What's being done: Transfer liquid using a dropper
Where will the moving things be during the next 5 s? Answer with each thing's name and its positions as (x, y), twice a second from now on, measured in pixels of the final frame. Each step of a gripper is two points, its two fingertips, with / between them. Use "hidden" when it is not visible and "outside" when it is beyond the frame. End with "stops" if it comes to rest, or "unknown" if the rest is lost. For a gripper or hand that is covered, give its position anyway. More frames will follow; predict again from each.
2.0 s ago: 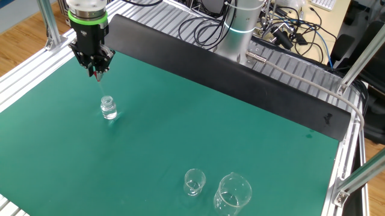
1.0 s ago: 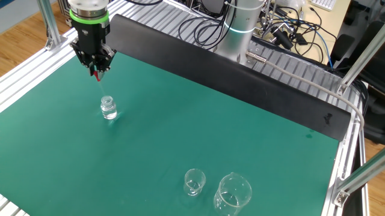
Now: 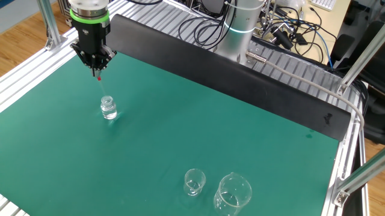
glass dropper with red bulb: (103, 90) (104, 87) (105, 84) (108, 81) (114, 80) (124, 84) (125, 87) (125, 87) (125, 86) (127, 87) (138, 93)
gripper: (96, 75)/(96, 75) (96, 72)/(96, 72) (101, 67)/(100, 67) (101, 63)/(101, 63) (109, 61)/(109, 61) (116, 69)/(115, 69) (114, 71)/(114, 71) (115, 71)/(114, 71) (115, 71)/(114, 71) (118, 73)/(117, 73) (132, 80)/(132, 80)

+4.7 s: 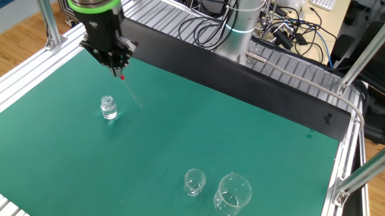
glass dropper with red bulb: (129, 88) (144, 97) (161, 105) (175, 111) (184, 115) (185, 117) (186, 120) (188, 124) (192, 134) (195, 144) (196, 151)
gripper: (120, 74)/(119, 74) (136, 82)/(136, 82) (157, 91)/(156, 91) (174, 99)/(174, 99) (178, 100)/(177, 100) (178, 99)/(177, 99) (178, 99)/(178, 99) (185, 108)/(184, 108) (193, 118)/(192, 117) (193, 129)/(192, 129) (189, 136)/(189, 136)

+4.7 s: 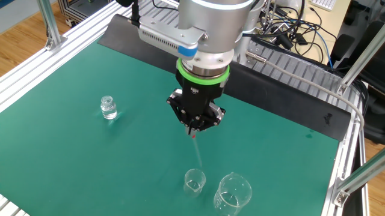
glass dropper with red bulb: (196, 146) (196, 154) (195, 161) (197, 167) stops
gripper: (193, 131)/(192, 131) (188, 138)/(188, 138) (191, 145)/(191, 145) (193, 152)/(193, 152) (198, 154)/(197, 153) (199, 153)/(199, 152) (203, 155)/(197, 151) (213, 158)/(189, 144) (207, 139)/(184, 128) (204, 132)/(191, 127) (205, 134)/(197, 130)

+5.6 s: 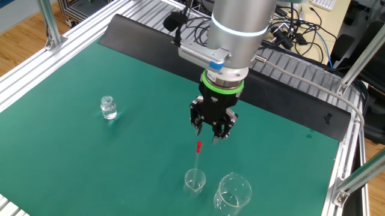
gripper: (215, 142)/(202, 135) (215, 144)/(206, 140) (215, 147)/(205, 142) (216, 147)/(204, 141) (213, 146)/(205, 142) (214, 147)/(201, 140) (209, 146)/(205, 144) (207, 144)/(207, 144) (208, 145)/(206, 144) (215, 146)/(199, 137) (216, 137)/(191, 124)

